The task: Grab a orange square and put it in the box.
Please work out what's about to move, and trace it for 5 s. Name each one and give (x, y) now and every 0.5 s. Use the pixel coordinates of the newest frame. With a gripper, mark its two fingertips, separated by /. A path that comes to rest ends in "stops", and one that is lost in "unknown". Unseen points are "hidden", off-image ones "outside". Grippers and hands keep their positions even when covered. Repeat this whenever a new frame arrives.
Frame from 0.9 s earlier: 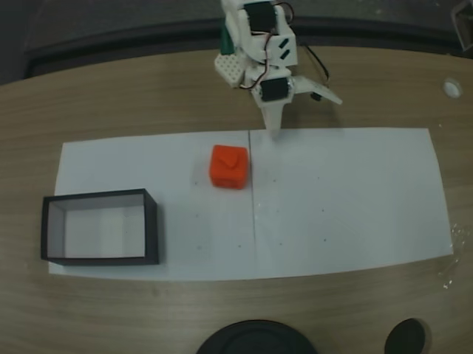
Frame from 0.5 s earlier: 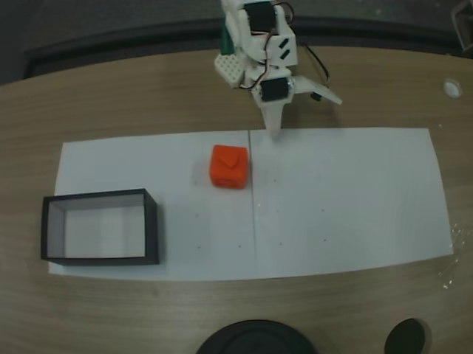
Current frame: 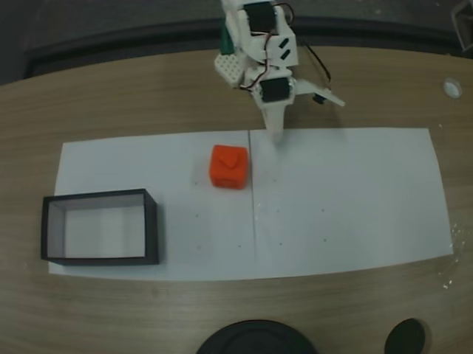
orange cube: (229, 167) (229, 167) (229, 167) (229, 167) (229, 167) (220, 168) (104, 171) (100, 197) (100, 210) (90, 221) (80, 232)
gripper: (283, 152)/(283, 151) (226, 124)/(229, 135) (235, 145)/(239, 121) (237, 168)/(240, 126) (229, 179)/(236, 135) (219, 192)/(223, 175) (87, 189)/(105, 179) (78, 214)/(94, 200) (81, 230)/(96, 215) (81, 229)/(109, 201) (98, 174)/(98, 174)

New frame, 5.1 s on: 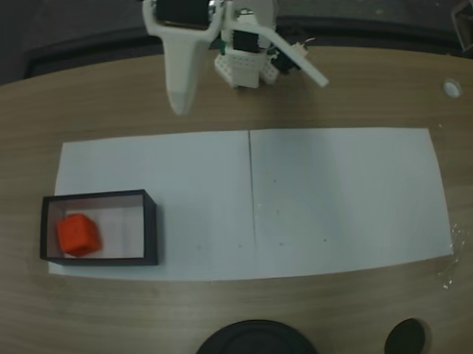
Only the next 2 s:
gripper: (138, 137)/(138, 137) (280, 33)/(280, 33) (275, 32)/(275, 32) (275, 109)/(275, 109) (270, 150)/(270, 150)

